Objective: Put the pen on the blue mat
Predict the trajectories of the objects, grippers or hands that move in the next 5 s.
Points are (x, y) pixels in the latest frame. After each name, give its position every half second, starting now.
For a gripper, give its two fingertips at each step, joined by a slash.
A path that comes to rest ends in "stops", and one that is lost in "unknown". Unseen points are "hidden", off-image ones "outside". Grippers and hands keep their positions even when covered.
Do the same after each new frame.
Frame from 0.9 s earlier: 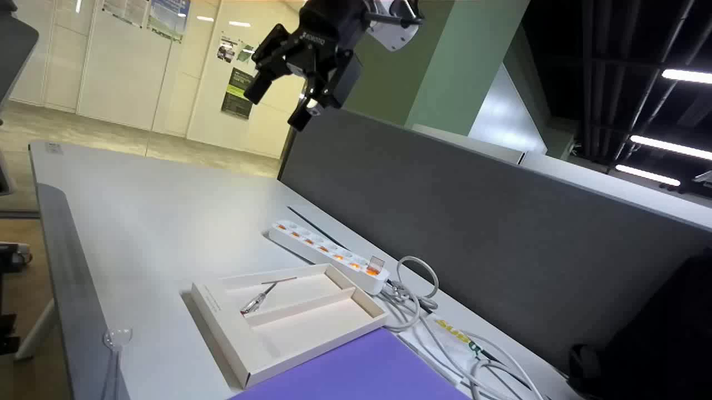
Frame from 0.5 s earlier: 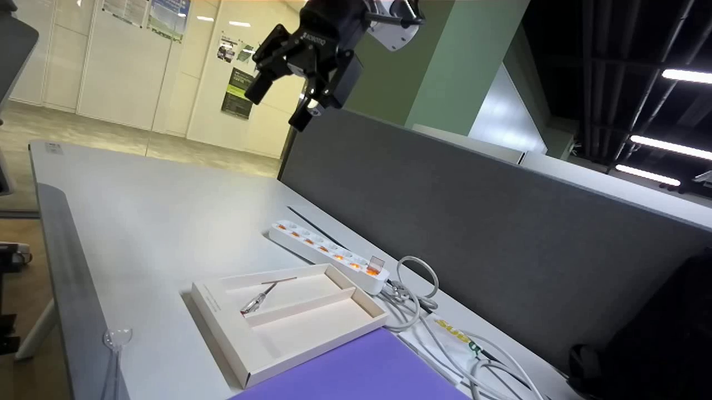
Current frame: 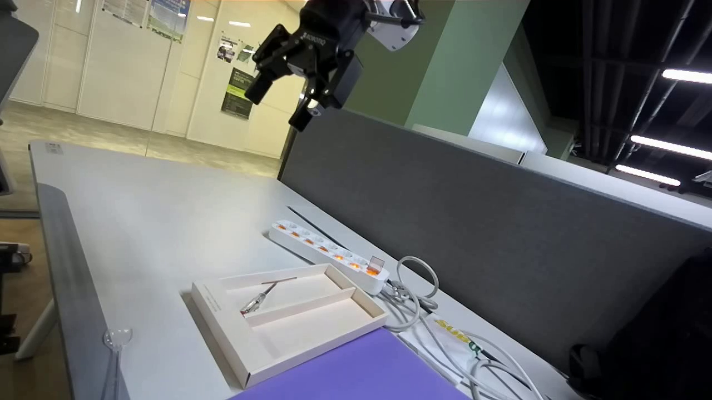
gripper: (295, 127)/(254, 101) (308, 143)/(266, 118) (330, 190)/(282, 173) (333, 216)/(281, 202) (334, 219)/(282, 211) (328, 232)/(276, 226) (314, 246)/(264, 242) (298, 276)/(249, 274) (294, 285)/(247, 284) (289, 294)/(252, 293) (273, 298)/(259, 297)

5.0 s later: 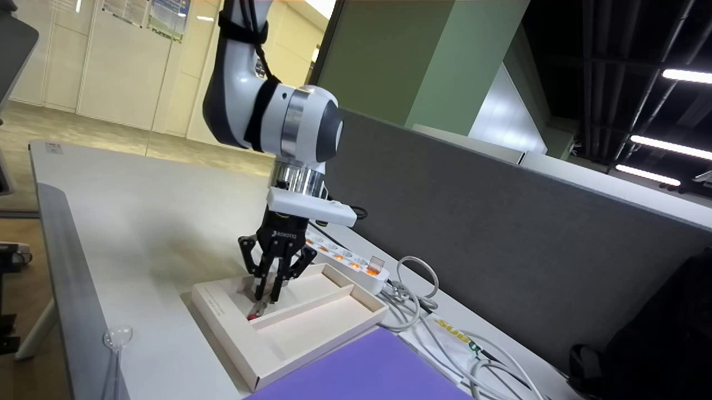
clear pen with red cap: (263, 304) (258, 286) (271, 267) (282, 263) (318, 267) (353, 288) (358, 331) (362, 373) hidden hidden hidden
beige cardboard tray with compartments: (287, 321) (280, 307) (278, 308) stops
gripper: (273, 298)/(259, 297) (262, 287)/(253, 284) (286, 257)/(278, 254) (292, 266)/(284, 262) (329, 264)/(321, 260) (379, 289)/(370, 283) (375, 337)/(367, 329) (383, 378)/(376, 369) outside/(381, 397) outside/(377, 390) (403, 380)/(365, 334)

